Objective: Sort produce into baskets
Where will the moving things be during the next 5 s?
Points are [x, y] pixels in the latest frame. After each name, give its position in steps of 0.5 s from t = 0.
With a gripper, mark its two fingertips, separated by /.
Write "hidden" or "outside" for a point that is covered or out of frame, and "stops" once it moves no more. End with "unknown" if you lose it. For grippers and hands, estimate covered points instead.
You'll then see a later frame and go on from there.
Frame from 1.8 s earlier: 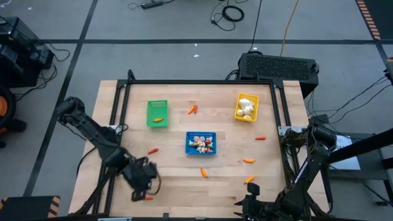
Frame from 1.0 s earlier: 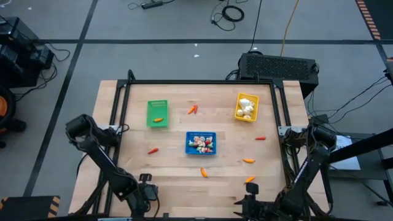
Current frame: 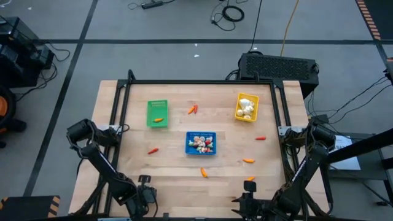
robot's left gripper: [150, 197]/[149, 202] [159, 192]/[159, 193] [170, 137]/[170, 139] [162, 116]/[163, 117] [157, 111]/[159, 113] [161, 111]/[164, 115] [202, 125]/[203, 130] [226, 149]/[226, 155] [243, 157]/[243, 163] stops
robot's right gripper: [232, 209]/[232, 202] [230, 207]/[230, 200] [226, 202]/[226, 194] [226, 202]/[227, 195] [230, 208]/[231, 201] [231, 210]/[232, 203] [232, 208]/[233, 201] [233, 208]/[234, 201] [237, 209]/[237, 202] stops

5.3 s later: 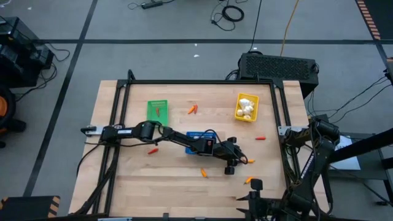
orange chili pepper: [249, 161] [249, 161] [249, 161] [249, 161] hidden hidden hidden hidden hidden [153, 120] [153, 120]
robot's left gripper: [244, 156]/[244, 162] [245, 157]/[245, 162] [244, 158]/[244, 163] [244, 161]/[243, 163] [244, 158]/[244, 158] [212, 132]/[212, 132] [173, 114]/[173, 114] [152, 113]/[153, 114] [152, 109]/[154, 114] [173, 127]/[175, 132] [211, 169]/[209, 176]
robot's right gripper: [237, 208]/[237, 201] [235, 206]/[235, 199] [236, 206]/[236, 199] [236, 206]/[235, 199] [236, 209]/[236, 202] [238, 214]/[238, 207] [239, 217]/[239, 210] [238, 217]/[238, 209] [237, 215]/[237, 207] [237, 215]/[237, 207] [239, 204]/[240, 197]

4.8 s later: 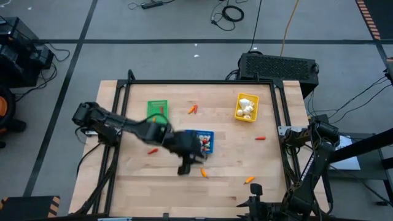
orange chili pepper: [249, 180] [249, 180] [249, 180] [250, 180] [250, 180] [250, 180] hidden hidden [222, 159] hidden hidden
robot's left gripper: [203, 156]/[202, 162] [222, 186]/[221, 192] [243, 184]/[243, 190] [244, 181]/[246, 187] [246, 183]/[248, 189] [246, 183]/[246, 184] [247, 180]/[247, 180] [240, 175]/[240, 175] [227, 166]/[227, 166] [225, 158]/[225, 165] [225, 158]/[225, 166]
robot's right gripper: [237, 215]/[237, 207] [248, 189]/[251, 183] [256, 187]/[259, 182] [256, 187]/[258, 182] [255, 187]/[258, 182] [255, 187]/[258, 182] [255, 188]/[258, 182] [255, 196]/[257, 190] [253, 199]/[255, 193] [251, 197]/[253, 191] [250, 196]/[252, 189]

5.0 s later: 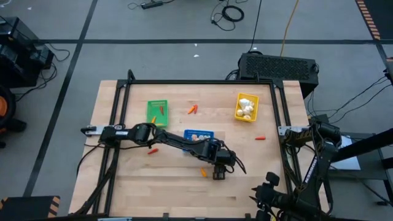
robot's left gripper: [225, 158]/[225, 166] [223, 158]/[224, 165] [226, 159]/[226, 161] [186, 118]/[187, 121] [161, 113]/[162, 114] [159, 111]/[160, 113] [157, 107]/[161, 113] [196, 115]/[199, 123] [235, 141]/[236, 149] [252, 135]/[254, 142] [254, 136]/[255, 143]
robot's right gripper: [250, 196]/[252, 189] [250, 195]/[252, 189] [250, 195]/[251, 188] [247, 202]/[249, 195] [245, 203]/[246, 196] [240, 199]/[242, 193] [240, 200]/[242, 193] [238, 197]/[240, 190] [239, 197]/[241, 191] [242, 198]/[244, 191] [243, 194]/[245, 188]

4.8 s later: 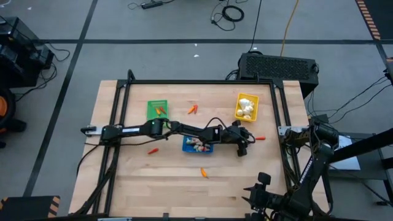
robot's right gripper: [243, 196]/[244, 189] [244, 192]/[245, 185] [242, 185]/[243, 178] [241, 183]/[243, 177] [240, 183]/[242, 177] [240, 182]/[242, 176] [255, 144]/[256, 144] [271, 129]/[271, 129] [272, 128]/[272, 128] [268, 132]/[268, 132] [269, 130]/[269, 130]

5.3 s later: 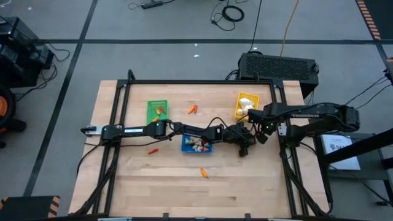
robot's left gripper: [254, 139]/[255, 145] [254, 140]/[255, 145] [254, 140]/[255, 145] [254, 140]/[255, 145] [254, 140]/[255, 146] [254, 140]/[255, 146] [253, 140]/[254, 145] [254, 141]/[254, 142] [250, 137]/[250, 137] [212, 114]/[212, 115] [185, 105]/[185, 105]
robot's right gripper: [268, 131]/[268, 131] [270, 136]/[270, 136] [270, 137]/[270, 137] [266, 138]/[266, 138] [267, 136]/[267, 136] [270, 122]/[270, 122] [262, 117]/[262, 117] [246, 133]/[246, 133] [247, 156]/[247, 156] [240, 183]/[240, 183] [235, 207]/[235, 207]

